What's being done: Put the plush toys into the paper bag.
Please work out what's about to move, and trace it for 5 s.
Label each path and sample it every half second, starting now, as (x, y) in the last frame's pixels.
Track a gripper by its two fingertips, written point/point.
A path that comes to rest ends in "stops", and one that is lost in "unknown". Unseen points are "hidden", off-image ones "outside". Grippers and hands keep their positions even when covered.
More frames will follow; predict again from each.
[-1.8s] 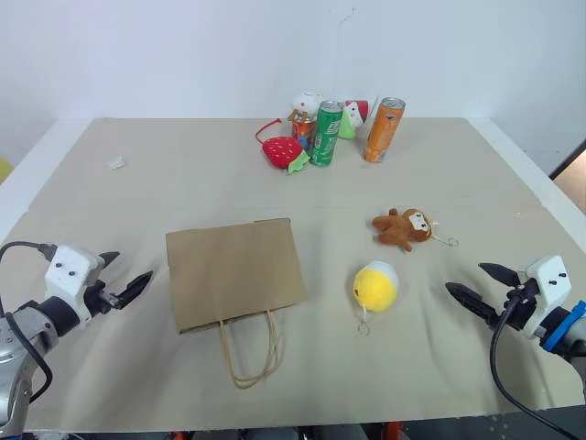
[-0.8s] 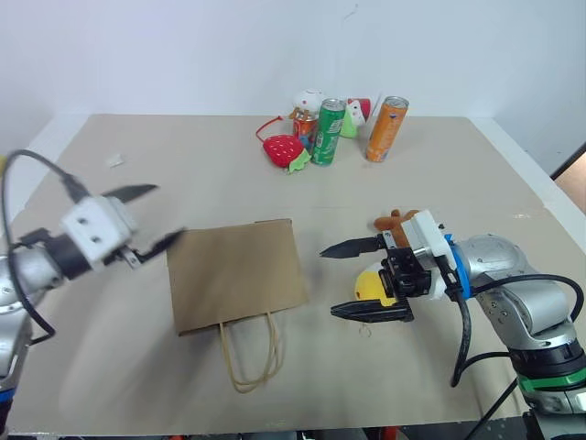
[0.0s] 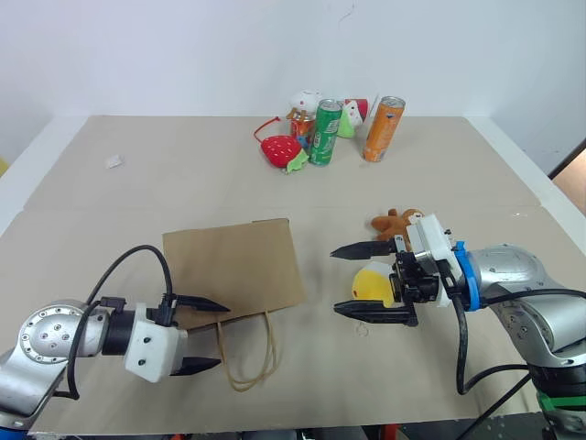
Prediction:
brown paper bag: (235, 273) (235, 271) (235, 268) (234, 254) (234, 235) (232, 229) stops
left gripper: (231, 310)/(222, 361) (243, 311)/(237, 346) (254, 308)/(251, 325) (265, 278)/(264, 283) (270, 227)/(270, 231) (270, 212)/(269, 216) (266, 208)/(265, 212) (262, 204)/(261, 208) (261, 201)/(260, 205) (257, 200)/(256, 203) (253, 193)/(253, 196)
right gripper: (330, 254)/(333, 307) (333, 254)/(335, 306) (337, 255)/(339, 307) (333, 252)/(331, 300) (308, 249)/(304, 276) (273, 246)/(272, 250) (275, 243)/(274, 246) (278, 240)/(277, 243) (265, 239)/(264, 243) stops

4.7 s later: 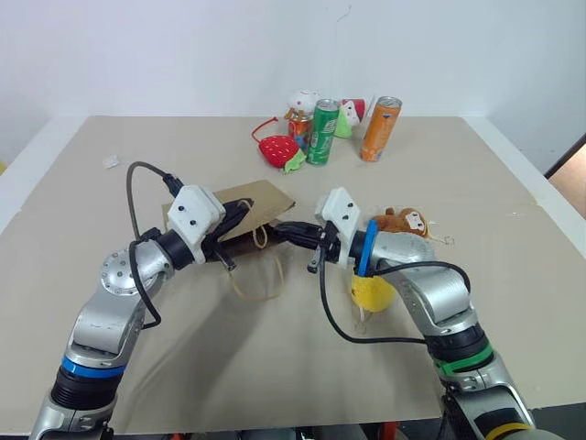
brown paper bag: (229, 225) (230, 226) (236, 239) (240, 242) (242, 236) (245, 230) (243, 233) (240, 237) (238, 226) stops
yellow and white chick plush: (375, 286) (375, 286) (375, 286) (375, 286) (375, 286) (375, 286) (375, 286) (375, 286) (375, 286) (375, 287) (364, 273)
left gripper: (254, 200)/(253, 203) (253, 188)/(253, 192) (253, 181)/(253, 185) (259, 170)/(259, 174) (270, 151)/(271, 155) (281, 131)/(283, 137) (264, 139)/(267, 144) (253, 172)/(254, 175) (255, 170)/(256, 174) (259, 170)/(260, 174) (261, 168)/(262, 172)
right gripper: (273, 227)/(272, 231) (258, 241)/(257, 245) (254, 259)/(253, 263) (251, 267)/(250, 270) (251, 267)/(250, 270) (251, 267)/(250, 270) (252, 266)/(251, 270) (273, 249)/(267, 261) (322, 205)/(304, 239) (353, 244)/(339, 272) (359, 260)/(351, 272)

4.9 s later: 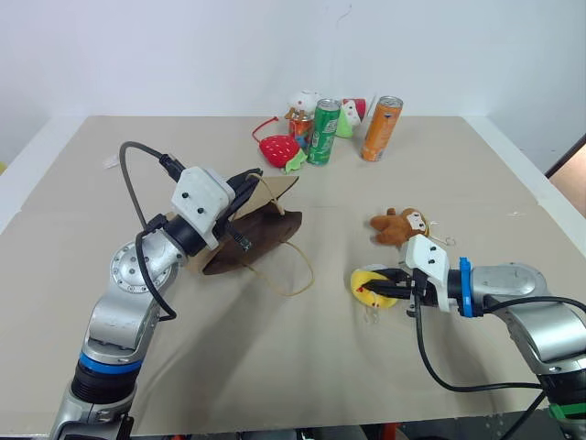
yellow and white chick plush: (375, 286) (320, 223) (262, 228) (247, 233) (226, 246) (226, 246) (226, 246) (226, 246) (226, 246) (226, 246) hidden
brown monkey plush: (402, 228) hidden (402, 228) (402, 228) (402, 228) (398, 228) (386, 228) (331, 224) (276, 219) (256, 226) (254, 234)
left gripper: (261, 169)/(263, 172) (260, 167)/(261, 170) (259, 155)/(261, 159) (266, 154)/(267, 158) (267, 155)/(269, 159) (271, 160)/(273, 163) (270, 160)/(272, 164) (271, 159)/(272, 162) stops
right gripper: (370, 272)/(362, 286) (314, 210)/(309, 216) (255, 216)/(251, 223) (254, 212)/(248, 226) (318, 194)/(303, 230) (395, 205)/(371, 224) (375, 222)/(371, 227) (319, 218)/(315, 223) (262, 214)/(260, 220) (247, 212)/(243, 223) (305, 200)/(294, 242)

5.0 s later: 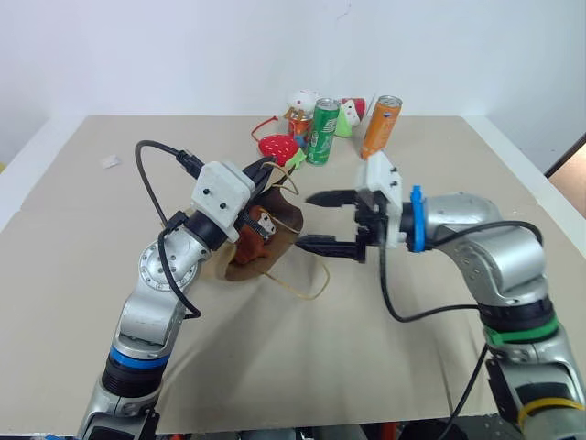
brown paper bag: (246, 230) (251, 236) (251, 238) (260, 230) (291, 239) (304, 246) stops
yellow and white chick plush: hidden (230, 246) (231, 246) (245, 248) (285, 262) (297, 267) (295, 268) (295, 268) hidden hidden hidden
brown monkey plush: (254, 234) (255, 242) (257, 247) (270, 235) (304, 236) (316, 239) stops
left gripper: (274, 156)/(276, 159) (275, 156)/(277, 159) (275, 156)/(277, 159) (269, 148)/(271, 152) (271, 150)/(274, 153) (269, 148)/(297, 173) (252, 173)/(279, 205) (244, 201)/(269, 235) (248, 216)/(274, 253) (260, 235)/(285, 273) (253, 213)/(282, 253)
right gripper: (305, 200)/(294, 242) (308, 247)/(295, 274) (307, 258)/(303, 266) (324, 236)/(323, 241) (355, 215)/(354, 219) (374, 166)/(360, 197) (400, 212)/(392, 236) (346, 254)/(343, 267) (286, 266)/(285, 279) (281, 263)/(280, 276) (282, 264)/(280, 276)

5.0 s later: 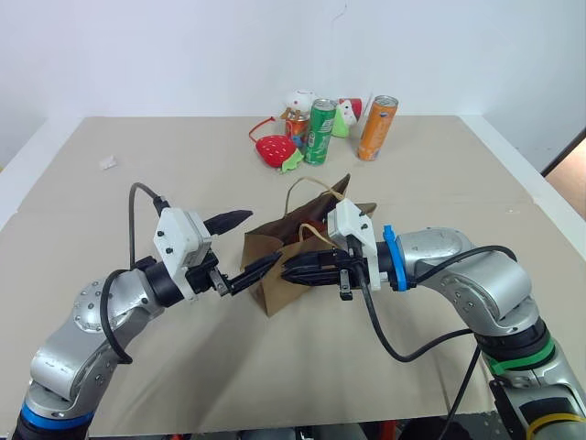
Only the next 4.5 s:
brown paper bag: (303, 246) (303, 246) (303, 246) (303, 246) (304, 248) (307, 252) (308, 259) (310, 276) (312, 293) (308, 293)
brown monkey plush: (312, 240) (312, 240) (312, 240) (312, 240) hidden hidden hidden hidden hidden (323, 293)
left gripper: (253, 213)/(282, 253) (244, 216)/(277, 250) (248, 225)/(277, 259) (253, 234)/(281, 267) (262, 242)/(275, 257) (263, 246)/(266, 250) (257, 245)/(259, 249) (256, 255)/(257, 259) (256, 265)/(255, 268) (242, 231)/(243, 250)
right gripper: (282, 264)/(280, 276) (282, 264)/(280, 276) (281, 265)/(280, 277) (281, 266)/(279, 278) (281, 266)/(279, 277) (300, 254)/(300, 278) (340, 230)/(341, 274) (355, 215)/(359, 262) (370, 200)/(377, 249) (378, 194)/(385, 241)

